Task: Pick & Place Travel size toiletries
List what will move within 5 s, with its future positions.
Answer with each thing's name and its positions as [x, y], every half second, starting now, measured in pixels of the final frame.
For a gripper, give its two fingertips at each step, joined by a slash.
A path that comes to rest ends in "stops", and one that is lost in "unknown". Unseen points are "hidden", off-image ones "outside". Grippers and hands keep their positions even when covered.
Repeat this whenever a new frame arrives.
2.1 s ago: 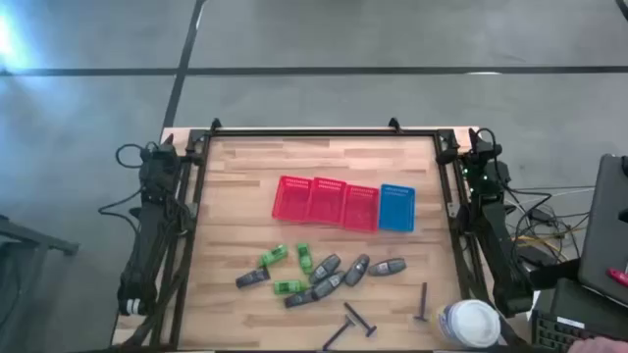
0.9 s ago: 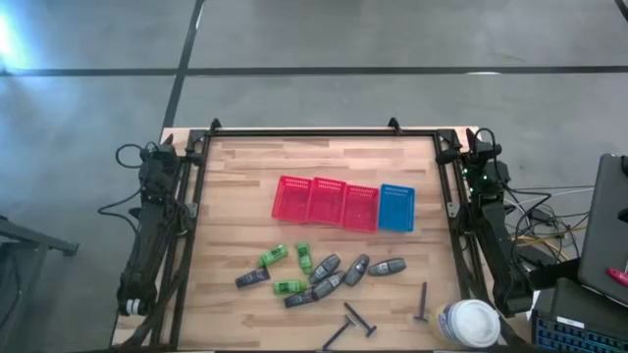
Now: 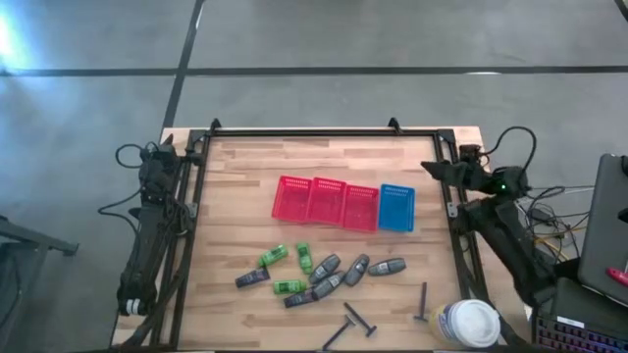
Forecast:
black razor: [423, 302] [423, 302] [423, 302] [423, 302] [423, 302] [423, 302] [422, 300] [421, 296] [404, 276] [381, 226] [364, 210]
robot's right gripper: [432, 165]/[421, 165] [419, 209]/[428, 219] [406, 268]/[423, 266] [422, 290]/[444, 286] [417, 297]/[437, 292] [415, 299]/[431, 296] [421, 297]/[427, 296] [417, 291]/[419, 291] [400, 268]/[401, 267] [374, 216]/[376, 216] [358, 204]/[360, 204]

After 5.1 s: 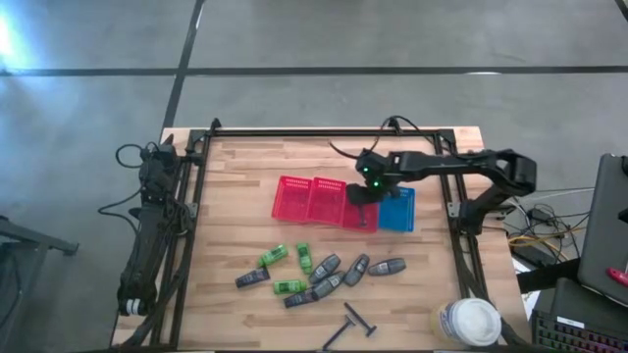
small green bottle: [274, 256] [274, 256] [274, 256] [274, 256] [274, 256] [274, 256] [274, 256] [274, 256] [274, 256] [281, 229] [288, 202]
robot's left gripper: [173, 136]/[191, 137] [173, 136]/[191, 137] [173, 136]/[191, 137] [170, 132]/[187, 130] [181, 131]/[195, 131] [205, 124]/[217, 126] [250, 181]/[259, 196] [262, 221]/[270, 237] [270, 246]/[275, 264] [270, 248]/[277, 262] [289, 215]/[294, 218]
robot's right gripper: [357, 205]/[359, 205] [355, 199]/[362, 199] [364, 225]/[376, 219] [364, 234]/[378, 227] [366, 233]/[377, 227] [366, 234]/[377, 227] [366, 234]/[379, 227] [369, 238]/[380, 230] [378, 237]/[389, 224] [378, 235]/[390, 219] [384, 220]/[397, 209]

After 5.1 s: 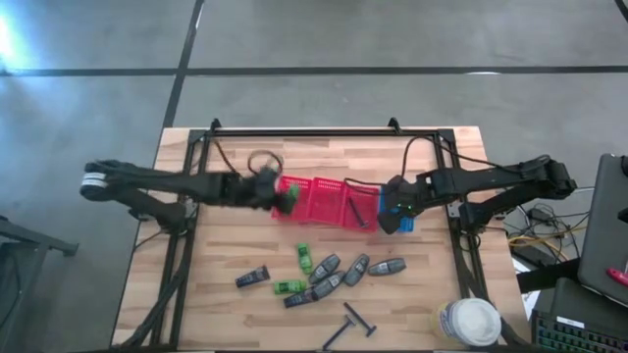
small green bottle: [289, 286] [289, 286] [289, 286] [289, 286] [289, 286] [289, 286] [290, 286] [292, 225] [292, 202] [287, 205] [287, 205]
robot's left gripper: [290, 195]/[296, 196] [292, 198]/[302, 199] [294, 224]/[296, 236] [295, 267]/[294, 283] [290, 276]/[289, 297] [289, 275]/[288, 294] [289, 277]/[289, 289] [285, 230]/[292, 237] [288, 195]/[298, 197] [296, 203]/[305, 213] [313, 253]/[302, 267]

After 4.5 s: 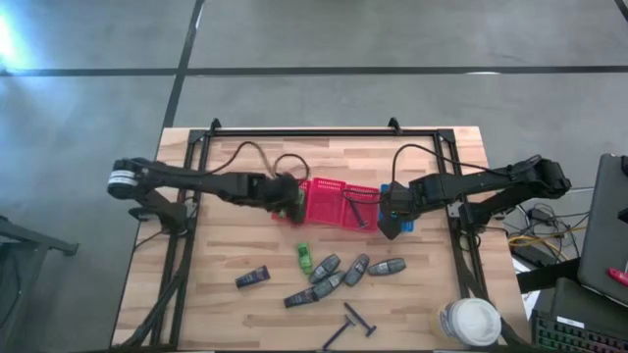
small green bottle: [304, 258] [304, 258] [304, 258] [305, 247] [300, 213] [294, 197] stops
black tube: [253, 277] [253, 277] [253, 277] [253, 277] [253, 277] [253, 277] [253, 277] [253, 277] [253, 277] [267, 255] [283, 229]
robot's left gripper: [296, 203]/[305, 213] [313, 253]/[302, 267] [313, 250]/[300, 259] [303, 249]/[297, 255] [291, 200]/[298, 204] [285, 199]/[296, 201] [293, 216]/[300, 228] [243, 267]/[244, 287] [240, 276]/[247, 295] [243, 269]/[248, 284] [253, 276]/[254, 279]

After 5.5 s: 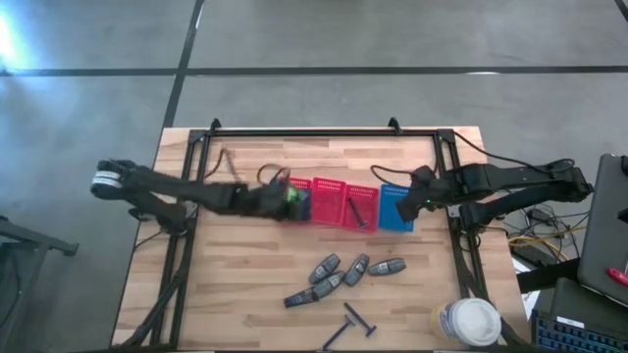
black tube: [300, 202] [316, 203] [332, 205] stops
black tube: [300, 298] [300, 298] [300, 298] [300, 298] [300, 298] [299, 297] [299, 263] [319, 209] [327, 193] [324, 199] [323, 200]
robot's left gripper: [306, 210]/[308, 210] [318, 198]/[324, 199] [312, 236]/[313, 248] [289, 283]/[290, 305] [289, 294]/[293, 316] [289, 293]/[291, 306] [282, 266]/[284, 275] [312, 202]/[318, 203] [325, 203]/[332, 203] [323, 197]/[335, 197] [303, 200]/[312, 209]
robot's right gripper: [400, 206]/[416, 198] [398, 206]/[416, 198] [398, 210]/[415, 200] [399, 212]/[416, 200] [401, 214]/[418, 201] [407, 218]/[423, 206] [402, 247]/[406, 229] [409, 258]/[412, 236] [412, 262]/[411, 238] [407, 270]/[400, 246] [396, 281]/[390, 257]

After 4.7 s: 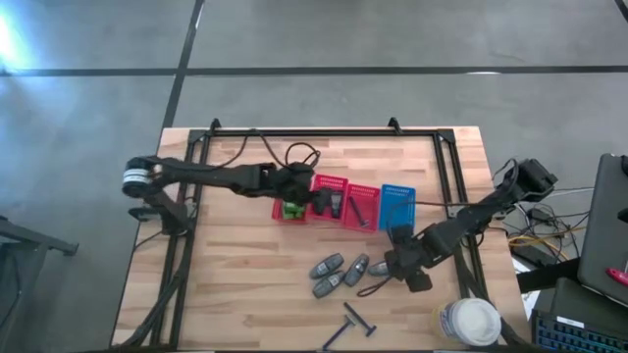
small gray bottle: [388, 267] [387, 266] [390, 255] [412, 214] [401, 209] [391, 211] stops
robot's left gripper: [318, 198]/[330, 201] [294, 202]/[303, 211] [282, 208]/[290, 221] [283, 199]/[291, 213] [283, 194]/[291, 208] [283, 196]/[291, 211] [279, 207]/[286, 222] [269, 214]/[272, 230] [252, 213]/[254, 229] stops
robot's right gripper: [403, 276]/[395, 252] [395, 281]/[389, 259] [393, 272]/[391, 259] [412, 222]/[423, 219] [399, 219]/[413, 220] [391, 224]/[407, 219] [388, 276]/[399, 262] [358, 316]/[372, 301] [358, 334]/[370, 323] [363, 329]/[370, 321] [370, 318]/[371, 316]

